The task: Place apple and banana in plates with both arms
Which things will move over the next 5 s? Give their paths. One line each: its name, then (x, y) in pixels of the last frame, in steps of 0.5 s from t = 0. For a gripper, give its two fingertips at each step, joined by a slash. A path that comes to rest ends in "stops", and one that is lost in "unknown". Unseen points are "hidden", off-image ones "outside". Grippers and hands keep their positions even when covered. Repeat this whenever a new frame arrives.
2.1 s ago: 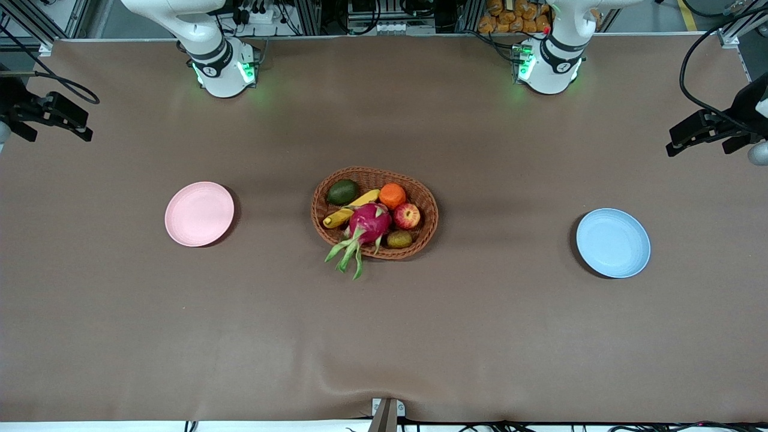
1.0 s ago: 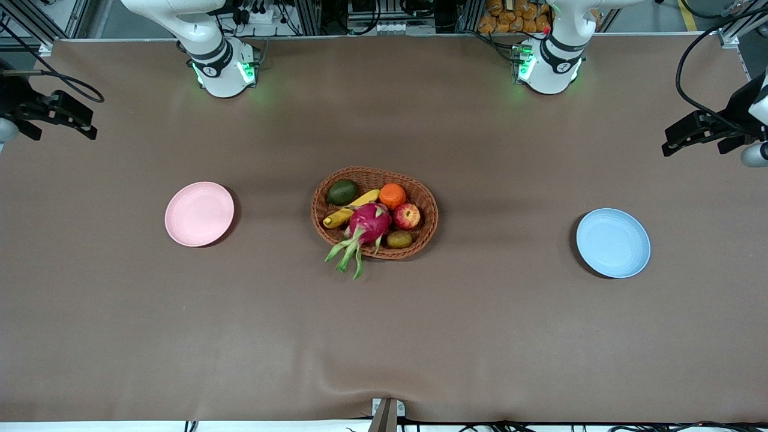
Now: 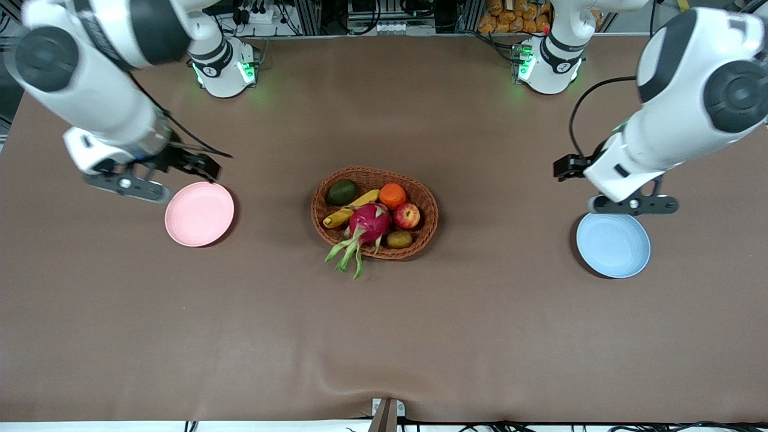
red apple: (407, 216) (407, 216) (407, 216) (407, 216) (407, 216) (407, 216) (407, 216) hidden hidden (428, 203) (456, 202)
robot's left gripper: (563, 177)/(608, 177) (536, 192)/(577, 194) (525, 197)/(566, 199) (502, 208)/(540, 210) (470, 215)/(507, 215) (425, 219)/(459, 218) (399, 220)/(431, 220) (393, 219)/(424, 219) (390, 217)/(419, 217) (399, 216)/(422, 216) (437, 204)/(463, 202)
robot's right gripper: (168, 169)/(210, 178) (233, 184)/(270, 198) (265, 193)/(296, 213) (275, 200)/(304, 220) (272, 204)/(300, 226) (270, 205)/(297, 228) (268, 205)/(295, 228) (266, 207)/(293, 230) (268, 206)/(295, 228) (262, 202)/(290, 226) (259, 203)/(288, 227)

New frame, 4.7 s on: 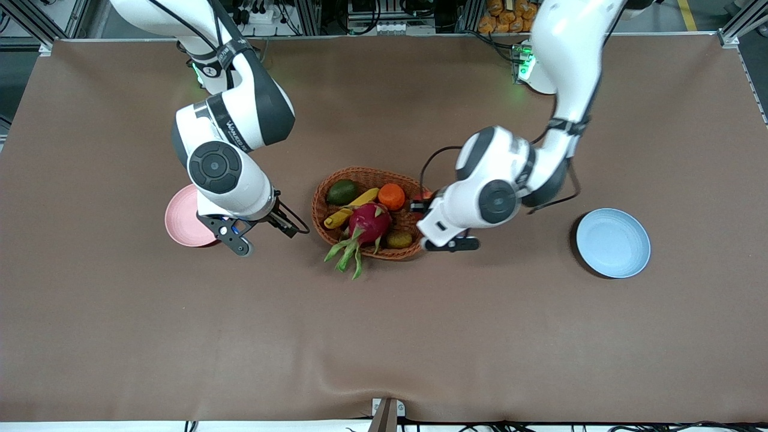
red apple: (428, 203) (479, 202) (540, 208) (593, 212) (624, 212) (630, 219) (624, 230) (617, 235) stops
robot's left gripper: (414, 207)/(438, 207) (464, 205)/(491, 202) (531, 215)/(559, 210) (588, 211)/(615, 210) (616, 211)/(640, 213) (628, 221)/(652, 225) (618, 231)/(641, 234) (610, 236)/(632, 239) (607, 236)/(636, 240) (616, 244)/(647, 249) (630, 247)/(663, 254)

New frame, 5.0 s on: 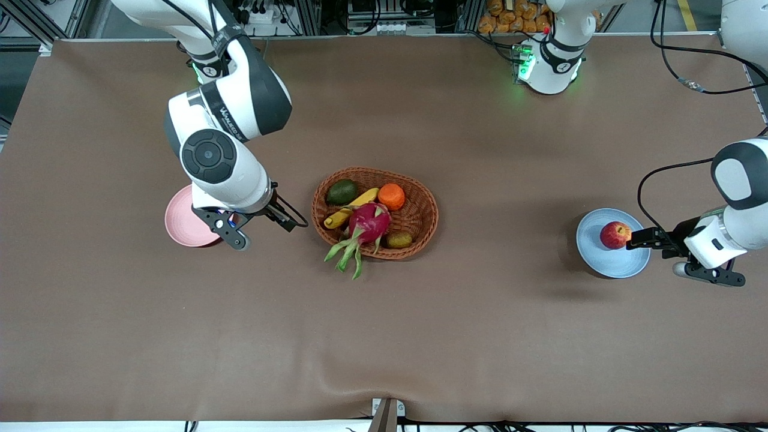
robot's left gripper: (630, 247)/(663, 255) (619, 246)/(655, 252) (651, 235)/(694, 238) (672, 185)/(717, 182) (700, 135)/(749, 131) (703, 138)/(752, 135) (695, 142)/(746, 139) (675, 141)/(727, 140) stops
robot's right gripper: (257, 197)/(286, 221) (256, 197)/(285, 221) (256, 197)/(284, 222) (257, 199)/(286, 224) (289, 208)/(317, 231) (309, 206)/(333, 229) (313, 212)/(330, 228) (316, 216)/(329, 229) (321, 216)/(332, 226) stops

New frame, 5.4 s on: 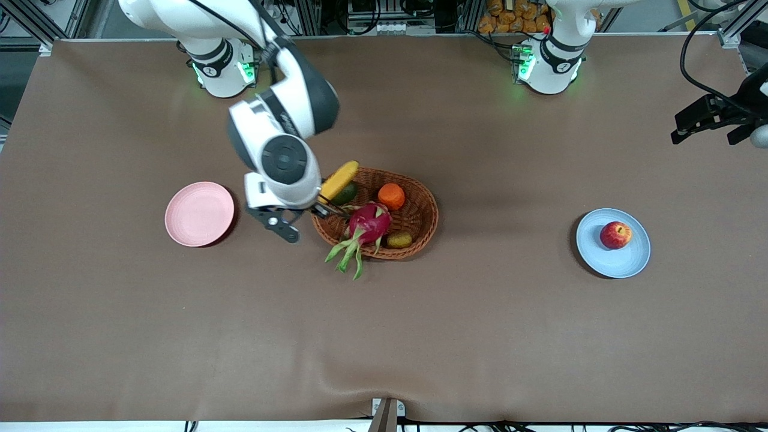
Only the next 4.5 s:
yellow banana: (332, 187) (282, 190) (232, 193) (194, 197) (195, 204) stops
robot's right gripper: (304, 203)/(309, 206) (203, 212)/(209, 214) (162, 217)/(168, 218) (174, 221)/(180, 221) (166, 224)/(183, 225) (110, 215)/(153, 221) (54, 193)/(105, 193) (46, 133)/(98, 130) (57, 129)/(107, 125) (45, 131)/(95, 128)

